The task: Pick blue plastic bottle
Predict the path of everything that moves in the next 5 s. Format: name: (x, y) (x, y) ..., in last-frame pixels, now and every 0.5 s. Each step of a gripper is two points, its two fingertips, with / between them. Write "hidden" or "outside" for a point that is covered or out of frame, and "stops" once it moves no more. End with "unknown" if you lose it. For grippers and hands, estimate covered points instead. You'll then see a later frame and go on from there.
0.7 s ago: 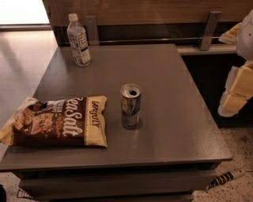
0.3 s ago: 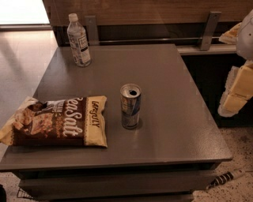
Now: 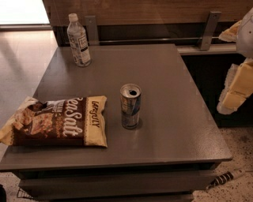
robot gripper: (223, 110)/(220, 37) (201, 90)/(211, 26) (173, 76)/(191, 20) (143, 67)/(166, 16) (112, 57)/(141, 12) (107, 53)/(135, 17) (97, 53)/(126, 23) (87, 53)/(115, 29) (79, 53)/(106, 31) (72, 51)/(97, 30) (69, 49)/(91, 30)

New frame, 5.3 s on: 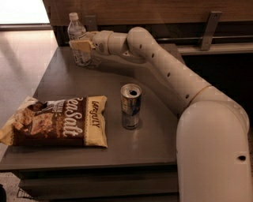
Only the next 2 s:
clear plastic bottle: (79, 42) (78, 42) (77, 42) (76, 38) (77, 24)
robot gripper: (71, 44)/(78, 35) (70, 44)/(77, 35) (69, 44)/(75, 36) (68, 39)/(75, 31) (69, 26)/(75, 17)

